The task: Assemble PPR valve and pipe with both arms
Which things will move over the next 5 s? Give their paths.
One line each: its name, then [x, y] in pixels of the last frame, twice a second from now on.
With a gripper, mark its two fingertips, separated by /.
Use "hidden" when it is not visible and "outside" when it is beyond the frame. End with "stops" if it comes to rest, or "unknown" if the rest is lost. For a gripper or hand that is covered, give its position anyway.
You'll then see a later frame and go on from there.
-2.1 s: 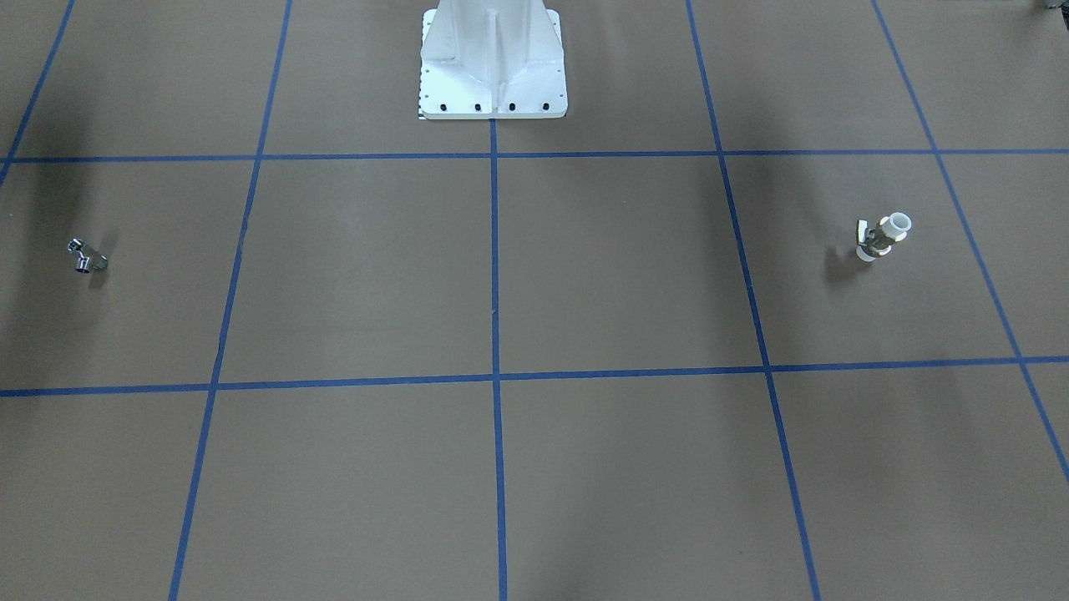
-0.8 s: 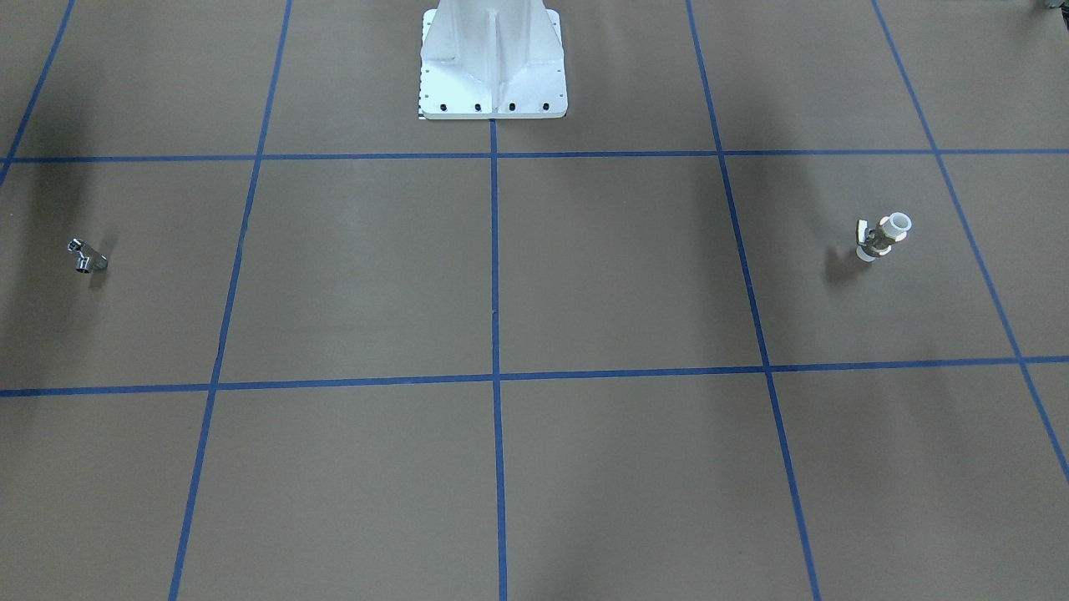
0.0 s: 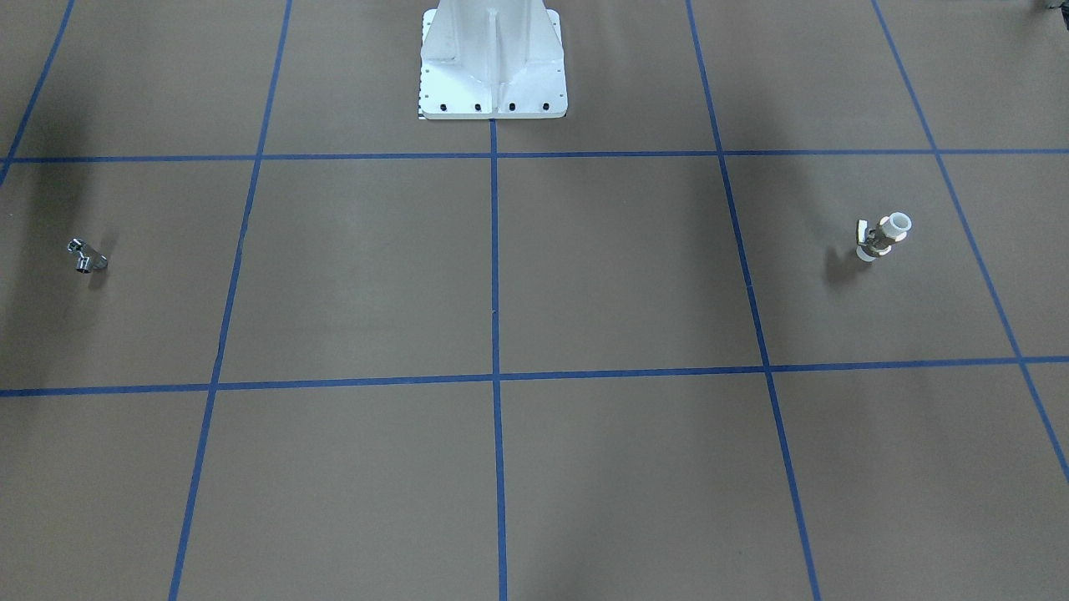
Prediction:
white PPR valve: [882, 237] [882, 237] [882, 237] [882, 237] [882, 237] [882, 237] [882, 237] [882, 237] [882, 237] [879, 238] [839, 246]
robot's left gripper: outside outside/[1053, 197] [1027, 220]/[967, 216] [982, 235]/[921, 229] [954, 236]/[895, 226] [941, 236]/[884, 225] [936, 240]/[882, 228] [929, 237]/[879, 225] [920, 236]/[882, 227] [909, 234]/[887, 230] [884, 232]/[863, 229]

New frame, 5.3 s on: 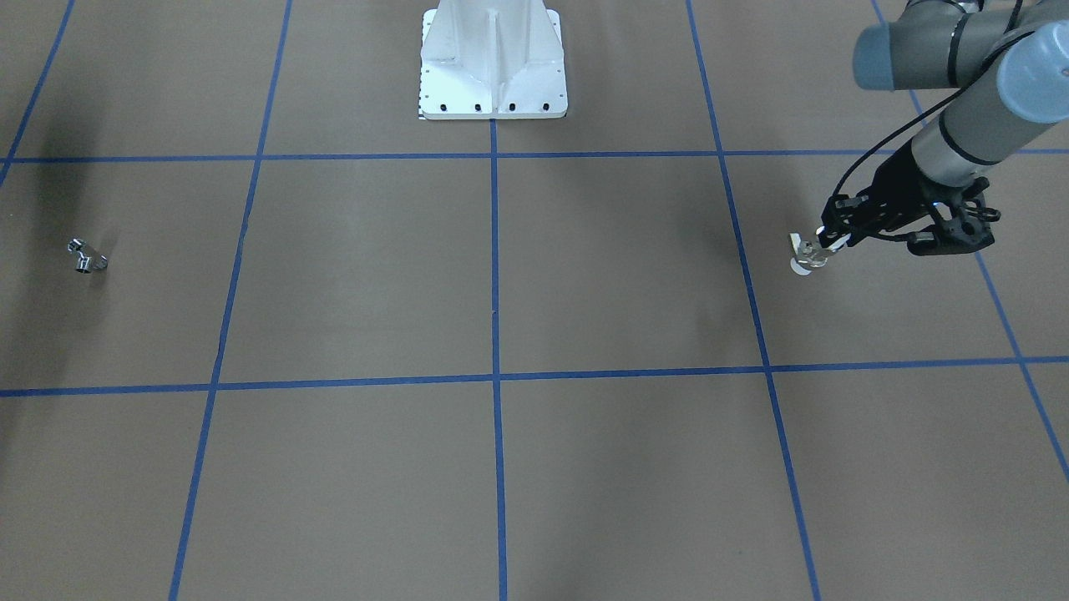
white PPR valve: [815, 250] [710, 277] [605, 303] [500, 329] [490, 333] stops
robot's left gripper: [847, 241]/[825, 241] [713, 241]/[690, 247] [578, 280]/[555, 289] [516, 308]/[494, 318] [507, 313]/[485, 323] [508, 313]/[486, 324] [508, 313]/[487, 324] [509, 313]/[488, 324] [512, 313]/[489, 325] [515, 304]/[475, 323] [561, 255]/[519, 269]
robot's right gripper: outside outside outside outside outside outside outside outside outside outside [5, 241]/outside

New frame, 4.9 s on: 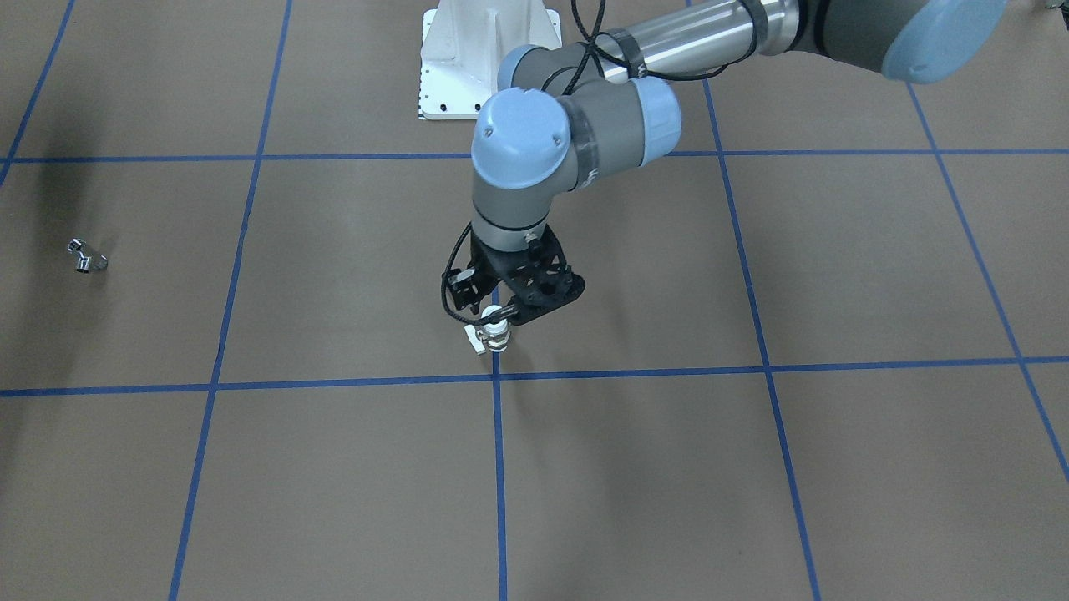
small metal pipe fitting: [87, 257] [87, 257] [87, 257] [87, 257] [87, 257] [87, 257] [88, 258] [96, 262] [117, 276] [161, 301] [304, 325]
robot's left gripper: [536, 273]/[493, 289] [641, 214]/[600, 224] [723, 196]/[682, 203] [751, 198]/[710, 204] [758, 200]/[717, 205] [758, 201]/[716, 207] [756, 201]/[715, 207] [756, 201]/[714, 207] [759, 201]/[717, 207] [787, 210]/[744, 213] [834, 219]/[786, 220]
robot's right gripper: outside [56, 249]/outside [80, 238]/[20, 246] [103, 239]/[44, 245] [120, 239]/[63, 244] [120, 244]/[77, 248] [116, 246]/[84, 249] [112, 248]/[93, 249] [138, 265]/[119, 267] [207, 302]/[187, 302] [322, 315]/[302, 313]

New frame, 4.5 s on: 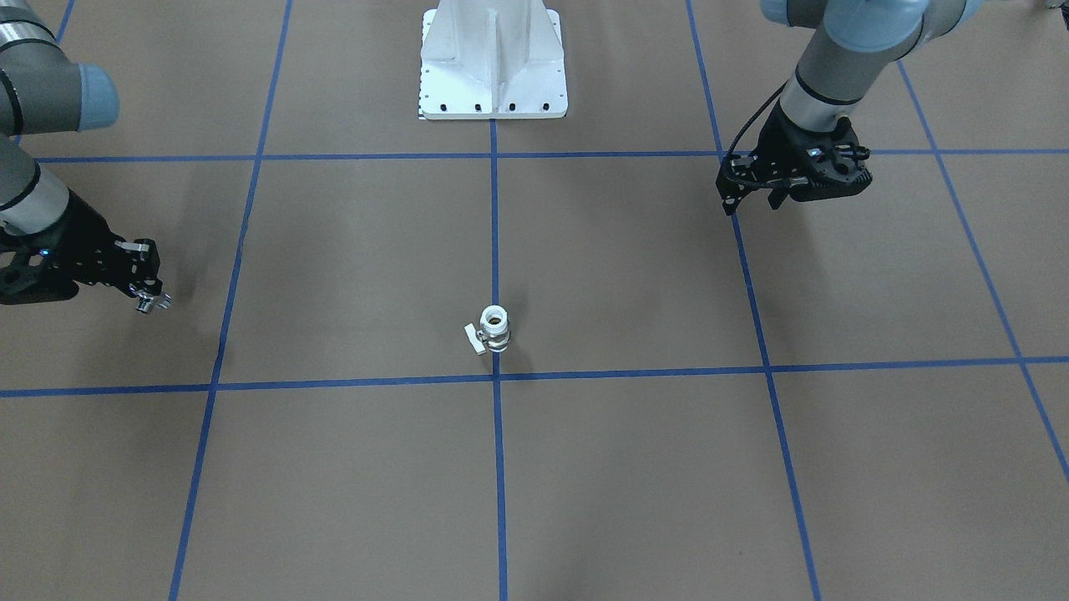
small metal pipe fitting: [150, 299] [293, 323] [371, 334] [406, 339] hidden hidden hidden hidden hidden hidden hidden
robot's left gripper: [784, 209]/[740, 213] [831, 219]/[783, 219] [886, 228]/[823, 226] [915, 234]/[851, 231] stops
robot's right gripper: [199, 300]/[180, 300] [313, 313]/[293, 311] [419, 332]/[398, 329] [489, 321]/[468, 318] [509, 307]/[487, 303] stops

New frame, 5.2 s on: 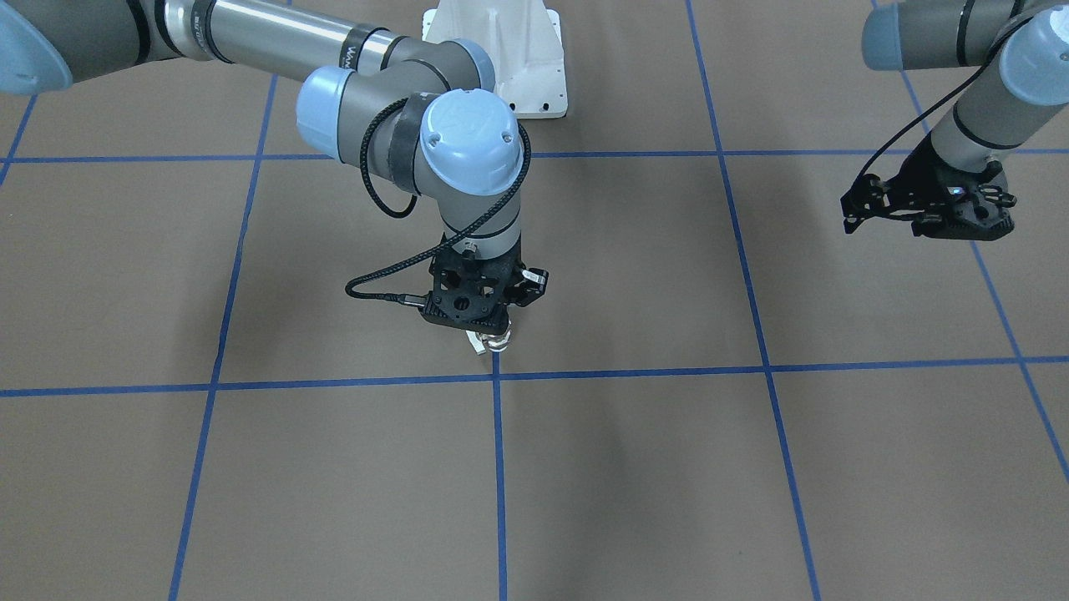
robot's left gripper: [912, 232]/[849, 229] [912, 232]/[849, 229] [911, 232]/[848, 229] [911, 232]/[848, 229] [911, 232]/[848, 229] [911, 232]/[848, 229] [910, 232]/[847, 230] [910, 232]/[847, 230] [911, 232]/[849, 230] [926, 233]/[862, 230] [1023, 232]/[955, 224]
robot's right gripper: [505, 311]/[485, 306] [505, 311]/[485, 307] [505, 310]/[485, 306] [504, 310]/[484, 306] [510, 311]/[478, 305] [512, 312]/[475, 304] [519, 309]/[477, 301] [485, 286]/[428, 278] [365, 273]/[300, 267] [189, 287]/[121, 287] [58, 268]/outside

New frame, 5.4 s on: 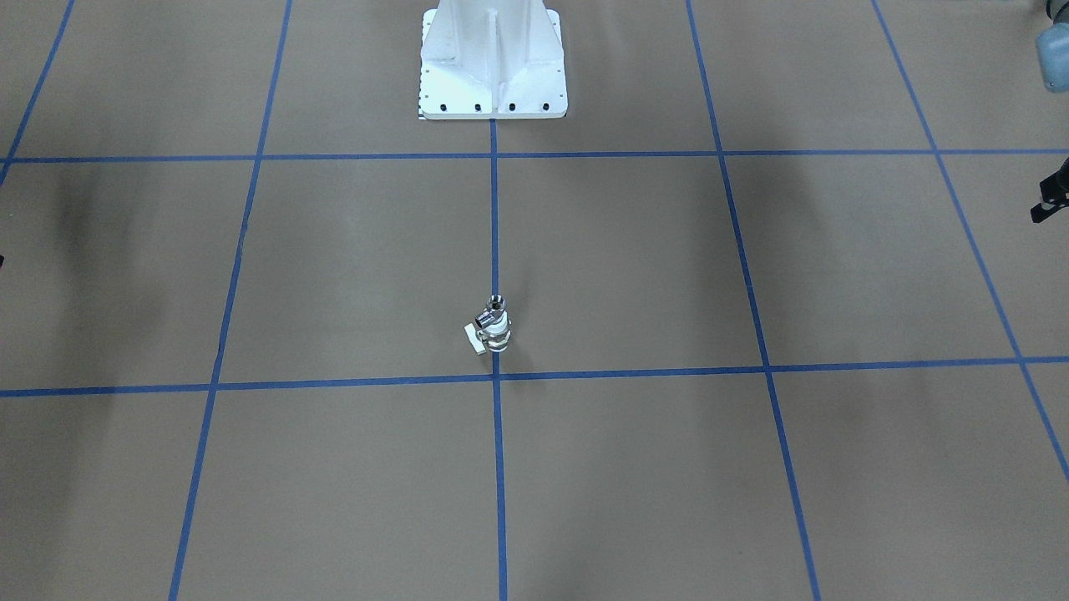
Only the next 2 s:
robot's right gripper: [14, 259]/outside outside stops

